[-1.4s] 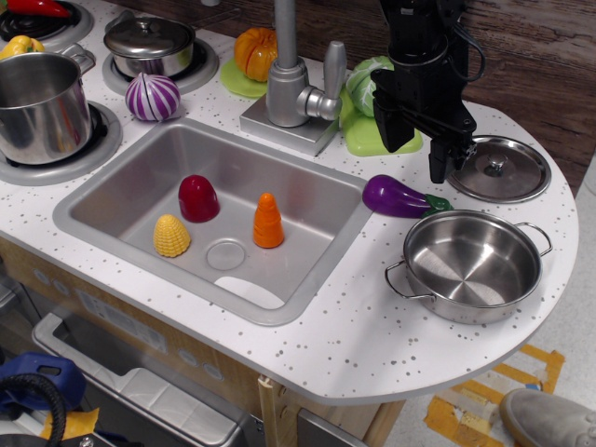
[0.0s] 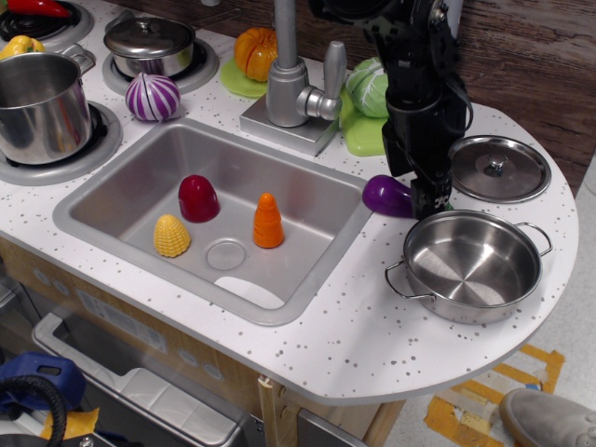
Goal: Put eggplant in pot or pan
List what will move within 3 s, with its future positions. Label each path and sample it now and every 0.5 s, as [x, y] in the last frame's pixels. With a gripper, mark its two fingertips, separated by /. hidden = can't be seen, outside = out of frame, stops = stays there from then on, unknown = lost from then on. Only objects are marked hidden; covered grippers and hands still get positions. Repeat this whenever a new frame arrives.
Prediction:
purple toy eggplant: [400, 198] [398, 204] [393, 203] [405, 210] [428, 228] [452, 245] [466, 256]
black robot gripper: [399, 173]/[426, 216] [392, 190]/[413, 226] [389, 196]/[405, 226] [401, 201]/[421, 232] [420, 217]/[449, 250] [439, 233]/[478, 268] [450, 242]/[495, 278]

